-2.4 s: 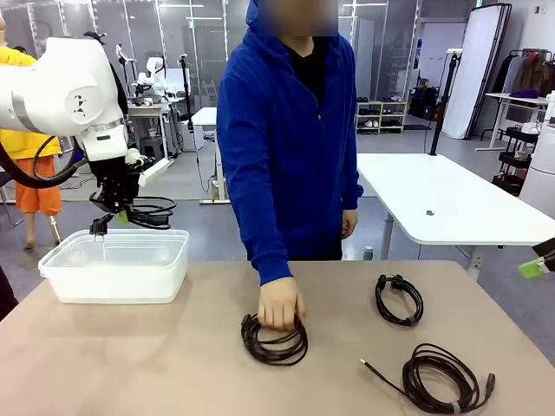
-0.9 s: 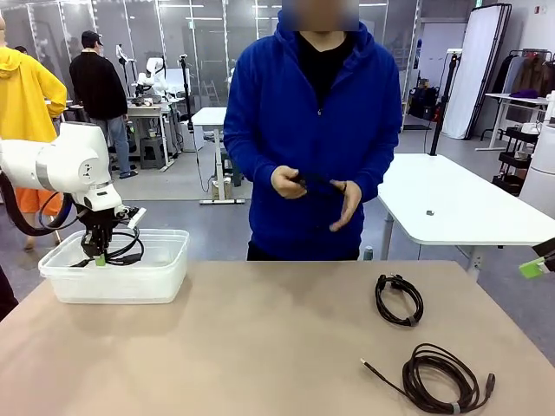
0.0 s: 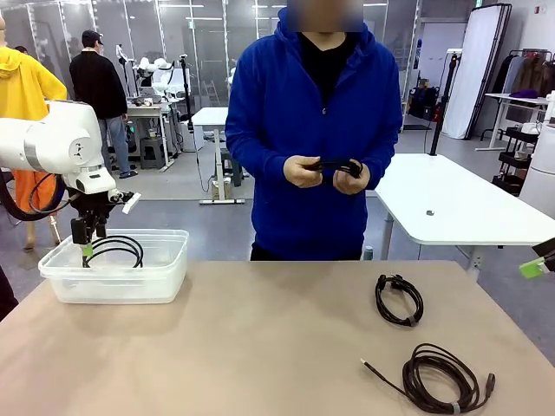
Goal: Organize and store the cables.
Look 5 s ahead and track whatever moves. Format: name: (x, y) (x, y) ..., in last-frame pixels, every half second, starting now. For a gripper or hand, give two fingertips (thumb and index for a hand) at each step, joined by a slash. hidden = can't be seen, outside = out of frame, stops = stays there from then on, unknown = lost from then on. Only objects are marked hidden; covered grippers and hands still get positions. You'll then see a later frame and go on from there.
coiled black USB cable: (333, 167) (333, 152) (330, 141) (338, 151) (383, 147) (410, 160) (419, 148) (428, 145) (434, 153) (367, 161) (291, 162)
hand on the left: (319, 159)/(321, 176) (319, 140)/(323, 153) (316, 129)/(324, 139) (329, 151)/(332, 165) (380, 147)/(376, 157) (415, 175)/(408, 181) (422, 199)/(422, 203) (423, 206)/(427, 210) (414, 187)/(415, 192) (341, 153)/(345, 161) (283, 145)/(287, 154)
hand on the right: (352, 161)/(340, 176) (359, 146)/(346, 159) (353, 136)/(346, 144) (347, 135)/(359, 137) (390, 137)/(402, 141) (423, 147)/(415, 155) (428, 133)/(422, 141) (436, 130)/(431, 137) (450, 141)/(443, 149) (379, 144)/(386, 153) (297, 149)/(297, 162)
robot's left gripper: (86, 255)/(101, 237) (87, 253)/(101, 236) (87, 254)/(102, 236) (87, 254)/(102, 236) (85, 221)/(98, 204) (74, 217)/(87, 199) (52, 228)/(66, 203) (42, 247)/(54, 219) (42, 258)/(57, 229) stops
robot's right gripper: (533, 253)/(521, 271) (533, 253)/(521, 271) (533, 253)/(521, 271) (533, 253)/(521, 271) (533, 253)/(521, 271) (533, 253)/(521, 271) (533, 253)/(521, 271) (533, 253)/(521, 271) (514, 256)/(501, 274) (452, 265)/(438, 285) (431, 269)/(431, 297)

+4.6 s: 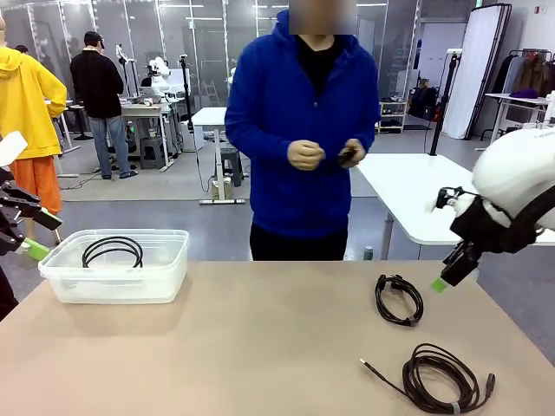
coiled black power cord: (399, 300) (399, 300) (399, 300) (399, 300) (399, 300) (399, 300) (400, 300) (404, 290) (406, 270) (383, 259) (312, 269)
coiled black USB cable: (345, 158) (278, 163) (269, 170) (288, 173) (295, 175) (285, 176) (266, 175) (267, 178) (273, 178) (276, 172) (275, 172)
hand on the left: (319, 146)/(324, 155) (274, 144)/(278, 154) (269, 150)/(272, 158) (289, 155)/(291, 162) (296, 159)/(299, 167) (285, 161)/(288, 170) (266, 159)/(270, 169) (266, 159)/(269, 169) (266, 159)/(270, 168) (265, 157)/(269, 165) (265, 153)/(269, 161)
hand on the right: (349, 146)/(348, 159) (284, 150)/(285, 163) (272, 158)/(277, 168) (291, 161)/(297, 171) (299, 165)/(307, 175) (289, 167)/(297, 178) (270, 167)/(276, 179) (269, 169)/(276, 181) (274, 169)/(282, 180) (283, 157)/(285, 170) (283, 156)/(285, 169)
robot's right gripper: (448, 266)/(435, 287) (427, 269)/(429, 296) (413, 281)/(418, 306) (414, 296)/(420, 321) (410, 306)/(418, 330) (412, 327)/(415, 333) (415, 327)/(415, 327) (415, 314)/(417, 319) (417, 276)/(418, 280) (386, 261)/(387, 265) (310, 268)/(311, 272)

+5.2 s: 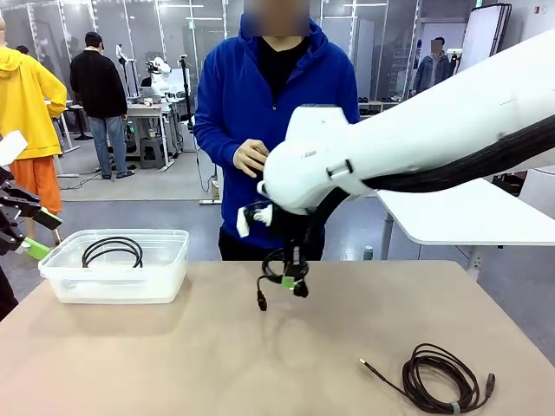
coiled black power cord: (284, 273) (265, 302) (267, 317) stops
hand on the left: (265, 151)/(270, 159) (265, 146)/(271, 156) (266, 146)/(272, 158) (266, 146)/(271, 155) (265, 144)/(268, 153) (265, 143)/(267, 152) (265, 141)/(267, 150) (268, 141)/(265, 152) (269, 142)/(269, 152) (272, 143)/(272, 151) (275, 143)/(276, 150)
hand on the right: (283, 156)/(284, 168) (288, 151)/(277, 163) (275, 153)/(270, 165) (273, 153)/(268, 159) (274, 150)/(269, 157) (273, 148)/(268, 154) (272, 148)/(266, 153) (273, 147)/(266, 152) (274, 148)/(269, 154) (276, 148)/(272, 155) (279, 147)/(276, 154)
robot's left gripper: (43, 256)/(57, 226) (43, 256)/(56, 226) (43, 256)/(56, 226) (43, 256)/(56, 226) (43, 256)/(56, 226) (42, 256)/(56, 226) (42, 256)/(56, 226) (42, 256)/(56, 226) (114, 267)/(128, 237) (180, 296)/(194, 264) (216, 312)/(224, 280)
robot's right gripper: (286, 281)/(286, 285) (264, 314)/(264, 318) (269, 337)/(269, 342) (270, 322)/(269, 342) (288, 304)/(285, 331) (349, 267)/(343, 294) (427, 243)/(430, 269) (552, 234)/outside (553, 262)/outside stops

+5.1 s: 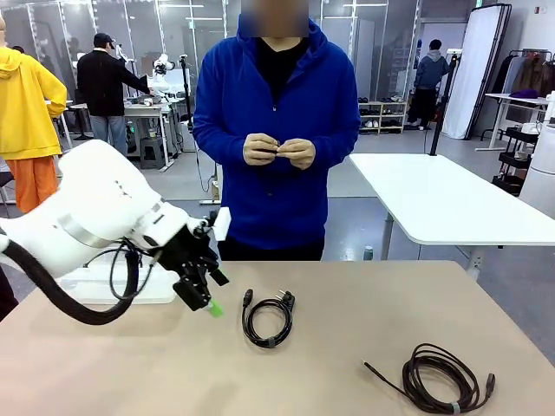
coiled black power cord: (268, 321) (268, 321) (268, 321) (268, 321) (268, 321) (268, 321) (269, 320) (269, 307) (264, 270) (255, 249) (224, 234)
coiled black USB cable: (273, 172) (276, 172) (277, 172) (280, 173) (282, 173) (287, 173) (294, 181) (309, 199) (329, 210) (378, 253) (384, 276)
hand on the left: (276, 143)/(277, 150) (278, 147)/(278, 152) (281, 149)/(277, 155) (280, 154)/(279, 160) (280, 154)/(280, 162) (281, 157)/(281, 166) (282, 172)/(284, 182) (294, 191)/(297, 204) (301, 202)/(302, 212) (281, 228)/(276, 235) (266, 229)/(261, 236)
hand on the right: (280, 147)/(277, 154) (284, 148)/(279, 155) (284, 149)/(279, 155) (284, 152)/(282, 158) (286, 155)/(284, 160) (293, 159)/(291, 165) (298, 172)/(297, 180) (317, 189)/(312, 198) (338, 203)/(331, 209) (384, 244)/(368, 244) (390, 259)/(377, 263)
robot's left gripper: (223, 314)/(229, 283) (247, 331)/(249, 301) (258, 341)/(260, 310) (267, 344)/(270, 313) (272, 353)/(272, 323) (274, 352)/(274, 340) (275, 347)/(275, 343) (274, 336)/(274, 332) (258, 270)/(259, 267) (249, 260)/(250, 257) (240, 246)/(241, 243)

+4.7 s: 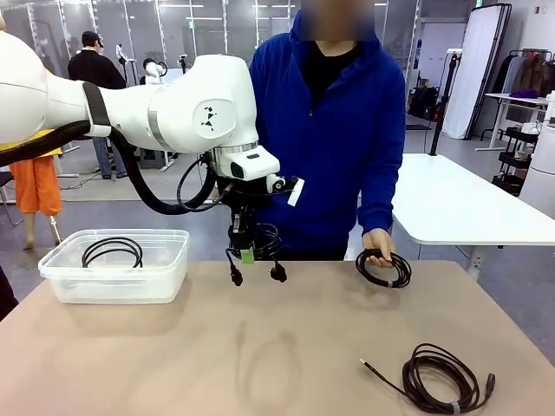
coiled black power cord: (257, 249) (203, 224) (149, 199) (120, 204) (111, 225) (112, 242) (116, 253) (120, 264) (121, 268) stops
coiled black USB cable: (383, 269) (384, 280) (385, 292) stops
hand on the left: (271, 228)/(266, 236) (262, 230)/(258, 237) (253, 232)/(249, 238) (246, 243)/(242, 250) (237, 254)/(232, 262) (236, 252)/(232, 260) (243, 244)/(239, 252) (250, 236)/(246, 243) (246, 238)/(242, 245) (214, 241)/(211, 247) (208, 243)/(205, 249)
hand on the right: (388, 258)/(373, 258) (391, 260)/(380, 266) (394, 261)/(386, 274) (363, 235)/(365, 247) (343, 228)/(343, 236) (342, 230)/(343, 237) (348, 235)/(348, 244) (353, 241)/(354, 250) (340, 240)/(340, 247) (303, 244)/(304, 251) (298, 248)/(301, 255)
robot's left gripper: (251, 260)/(252, 257) (206, 216)/(208, 214) (130, 197)/(133, 194) (105, 213)/(107, 211) (94, 223)/(96, 221) (108, 268)/(112, 263) (104, 263)/(113, 251) stops

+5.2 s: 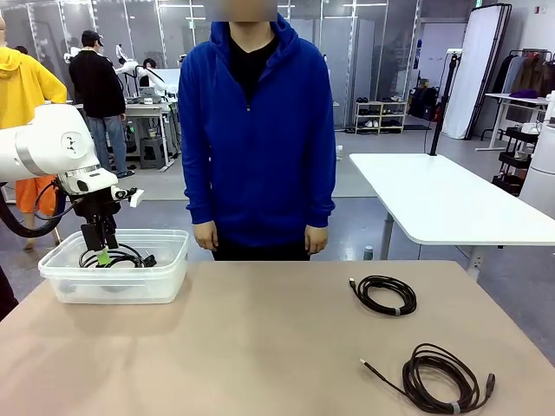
hand on the left: (216, 244)/(212, 250) (220, 247)/(217, 253) (223, 246)/(220, 252) (226, 245)/(222, 252) stops
robot's left gripper: (104, 263)/(114, 248) (104, 263)/(114, 248) (104, 263)/(114, 248) (104, 263)/(114, 249) (105, 263)/(115, 248) (99, 230)/(105, 216) (33, 204)/(35, 186) (1, 239)/(1, 210) stops
robot's right gripper: (553, 262)/outside (553, 262)/outside (553, 262)/outside (551, 263)/outside (499, 301)/(541, 344) (459, 337)/(513, 375) (457, 346)/(514, 382) (446, 365)/(503, 396) (438, 366)/(492, 397) (437, 362)/(489, 395) (436, 357)/(484, 391)

